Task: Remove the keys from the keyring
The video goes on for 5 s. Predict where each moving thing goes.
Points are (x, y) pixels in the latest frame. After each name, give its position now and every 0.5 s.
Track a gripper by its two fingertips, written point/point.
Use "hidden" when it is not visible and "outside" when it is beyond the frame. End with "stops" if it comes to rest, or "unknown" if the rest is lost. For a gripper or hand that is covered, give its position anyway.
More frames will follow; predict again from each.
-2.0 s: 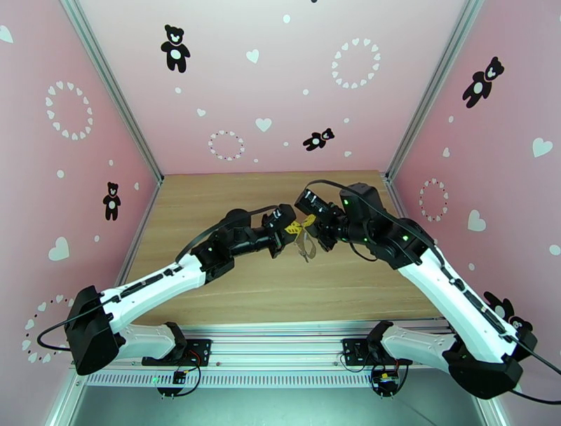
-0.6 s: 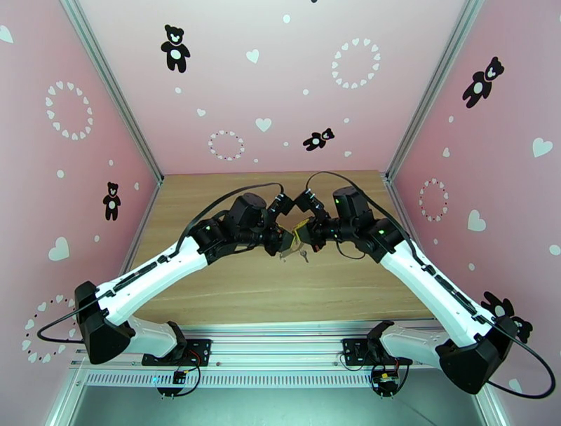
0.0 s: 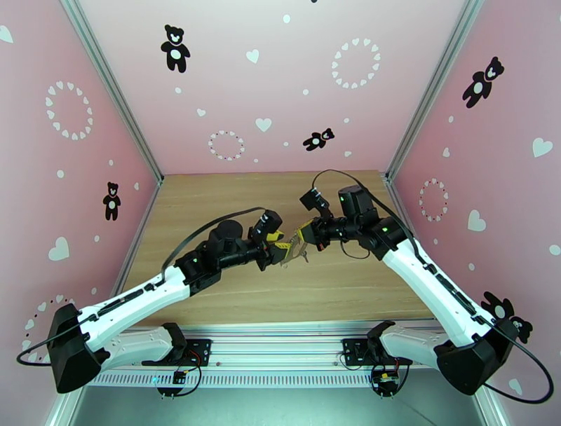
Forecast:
left gripper: (291, 245)/(284, 235) (297, 244)/(294, 234) (298, 240)/(295, 233) (299, 236)/(297, 232) (301, 232)/(300, 231) (301, 231)/(300, 229) (296, 232)/(295, 230) (295, 233)/(294, 231) (292, 235)/(287, 227) (288, 243)/(281, 232) (290, 240)/(285, 229)

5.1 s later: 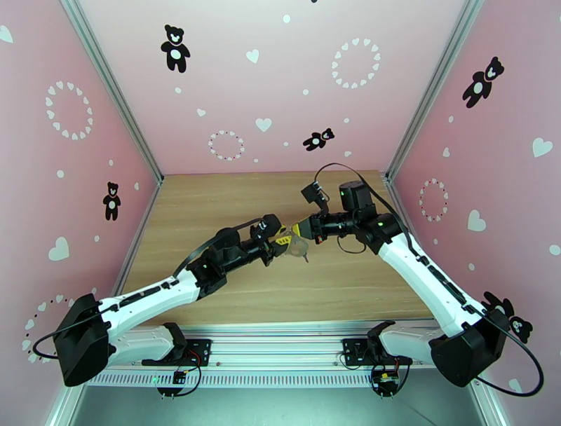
metal keyring plate with rings: (295, 244) (295, 237) (294, 232) (290, 231) (287, 233) (286, 238) (287, 241) (284, 250) (287, 251) stops
left gripper: (291, 238)/(287, 227) (291, 232)/(289, 227) (290, 227)/(289, 225) (285, 225)/(286, 223) (285, 223)/(285, 221) (286, 221)/(286, 219) (288, 226)/(288, 224) (288, 234)/(288, 232) stops
right gripper: (292, 228)/(292, 226) (292, 226)/(292, 225) (292, 225)/(293, 222) (294, 226)/(298, 218) (294, 241)/(296, 230) (291, 237)/(292, 230) (290, 239)/(292, 231) (287, 249)/(290, 235) (289, 243)/(291, 235) (291, 236)/(291, 234) (291, 232)/(291, 230)

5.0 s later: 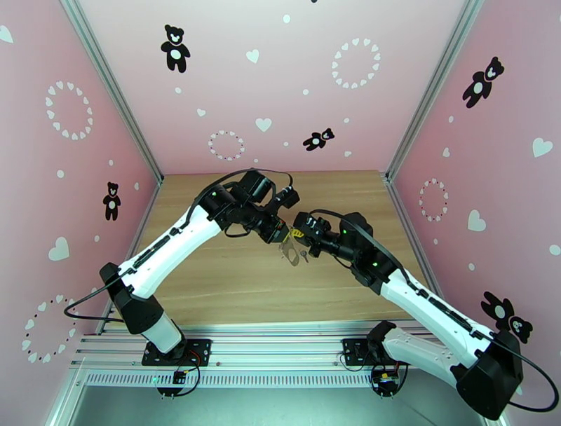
left gripper: (291, 231)/(290, 230) (283, 234)/(279, 227) (284, 246)/(279, 236) (291, 237)/(288, 229) (293, 234)/(291, 228) (291, 233)/(290, 229) (289, 233)/(289, 229) (288, 233)/(286, 228) (286, 238)/(282, 229) (288, 242)/(283, 232) (292, 239)/(289, 230)

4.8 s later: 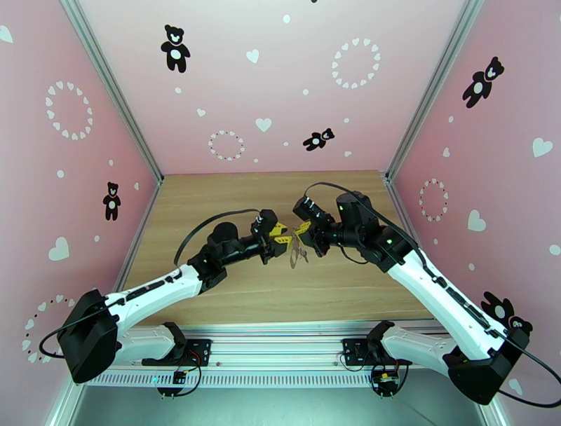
left gripper: (292, 238)/(288, 229) (293, 239)/(290, 231) (295, 239)/(293, 232) (296, 237)/(294, 230) (296, 234)/(295, 228) (296, 231)/(295, 227) (295, 228)/(295, 226) (296, 229)/(295, 226) (298, 231)/(296, 227) stops

